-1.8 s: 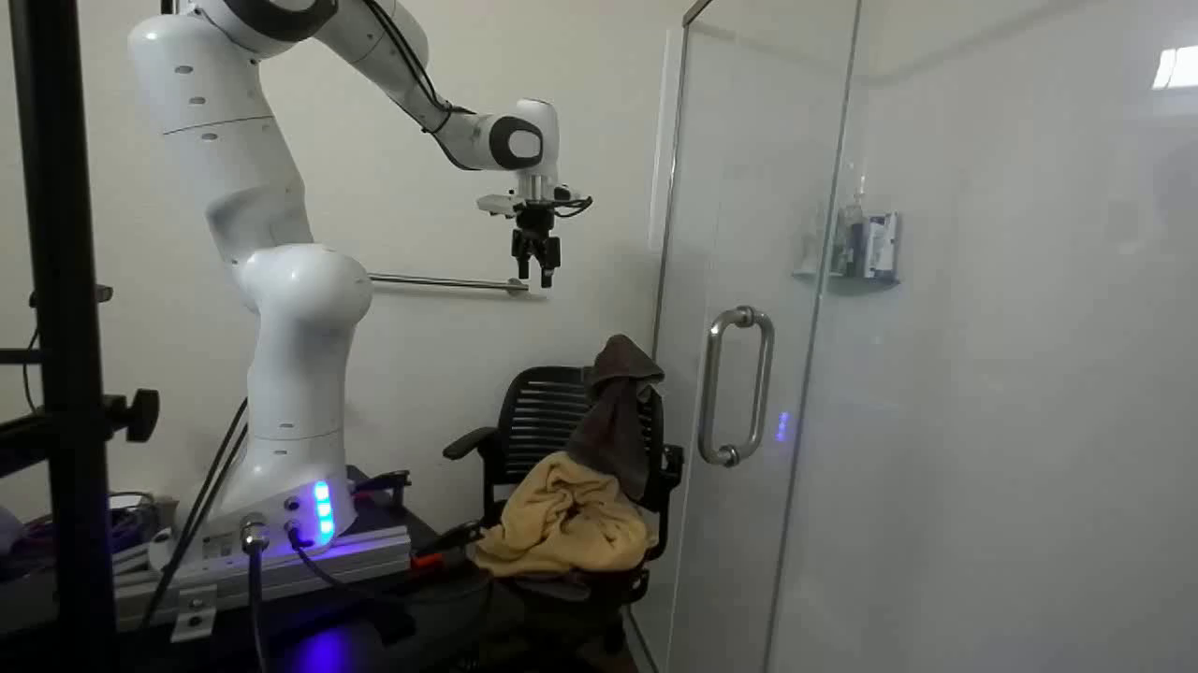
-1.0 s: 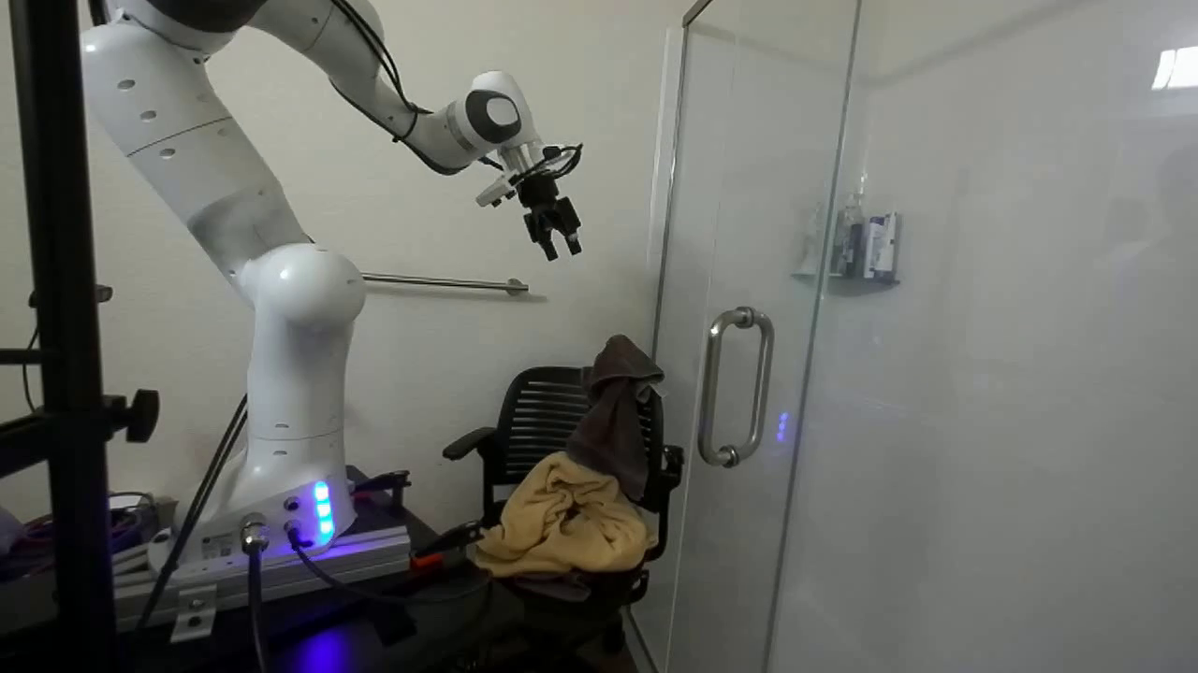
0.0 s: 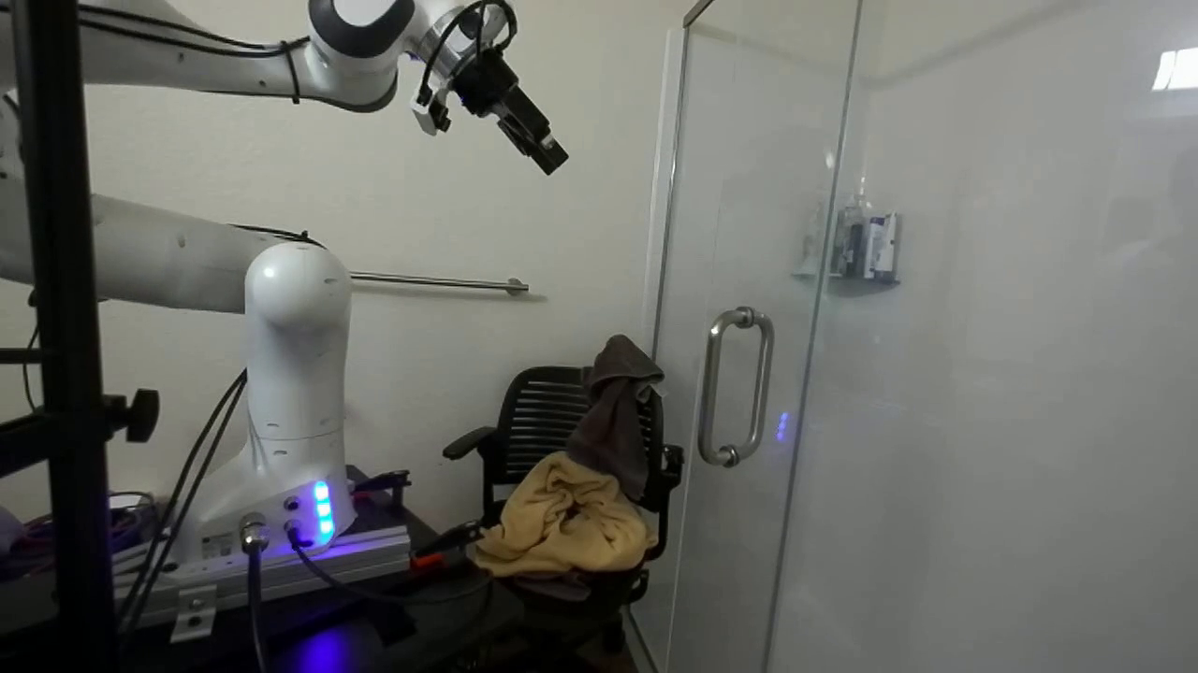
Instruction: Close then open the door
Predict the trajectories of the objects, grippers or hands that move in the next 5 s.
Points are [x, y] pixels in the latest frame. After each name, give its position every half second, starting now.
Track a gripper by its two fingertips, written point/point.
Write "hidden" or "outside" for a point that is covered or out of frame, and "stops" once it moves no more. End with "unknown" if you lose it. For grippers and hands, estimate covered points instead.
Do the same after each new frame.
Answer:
glass shower door: [945, 342] [945, 342] [945, 342] [945, 342] [945, 342] [945, 342] [948, 342] [952, 342] [959, 343] [968, 344] [982, 345]
gripper: [565, 159]/[555, 170] [576, 151]/[561, 147] [626, 113]/[622, 115] [638, 131]/[635, 132] [685, 158]/[669, 164] [731, 160]/[708, 168] [739, 157]/[710, 158] [761, 157]/[729, 158] [782, 194]/[752, 191] [768, 224]/[737, 215] [786, 211]/[747, 216]

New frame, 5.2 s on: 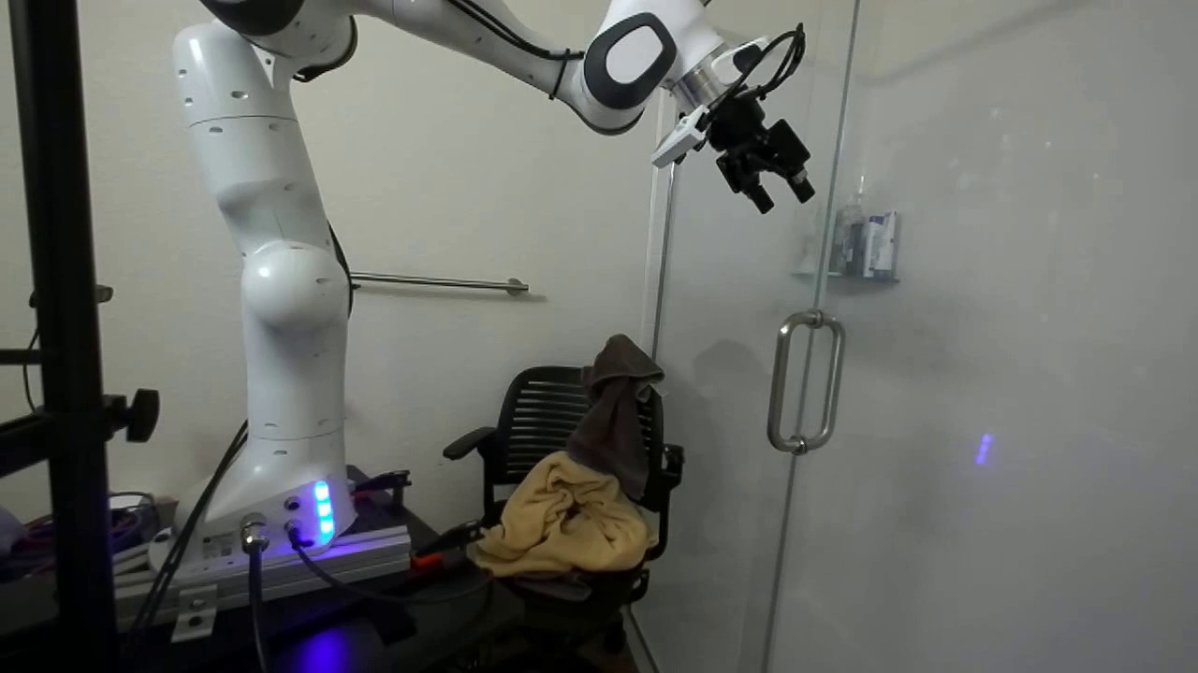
gripper: [808, 198]/[770, 211] [800, 231]/[765, 241] [777, 281]/[747, 283] [784, 314]/[757, 310] [827, 325]/[791, 318] [831, 312]/[787, 308] [825, 331]/[783, 325] [830, 347]/[789, 344] [847, 354]/[812, 353] [828, 349]/[814, 348] [820, 348]/[811, 347]

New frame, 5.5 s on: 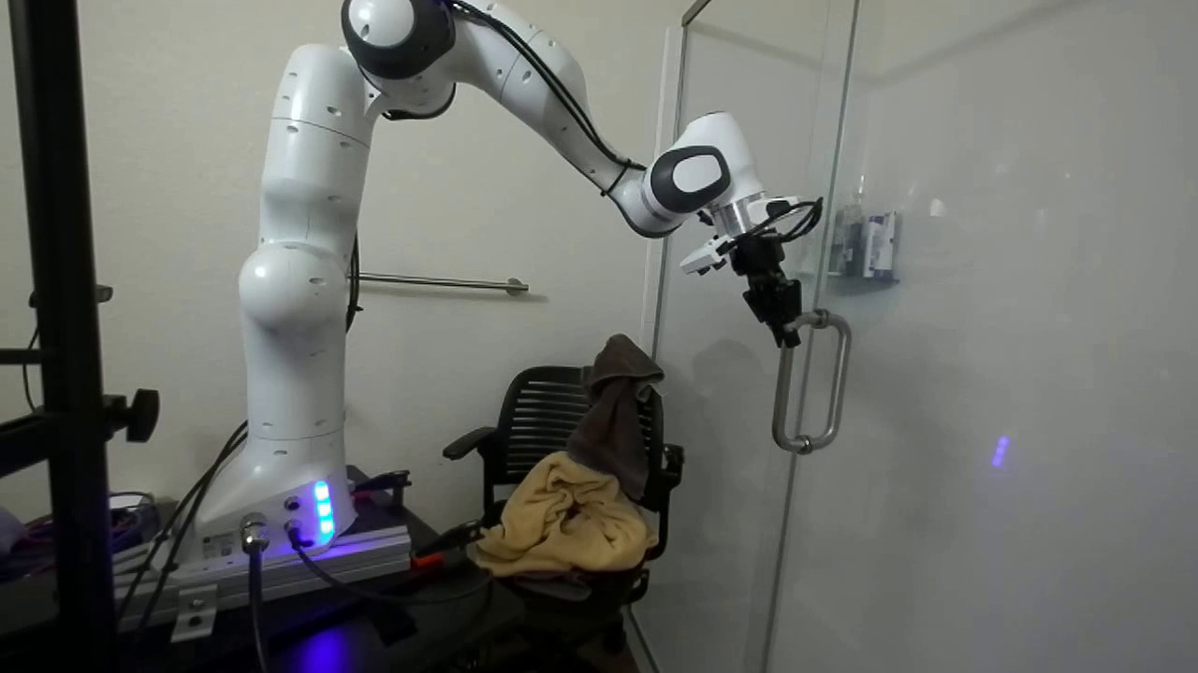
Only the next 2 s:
glass shower door: [992, 346] [970, 344] [942, 342] [930, 342] [928, 342]
gripper: [795, 347]/[787, 346] [753, 344]/[748, 346] [711, 345]/[708, 347] [678, 344]/[672, 347] [615, 308]/[592, 311]

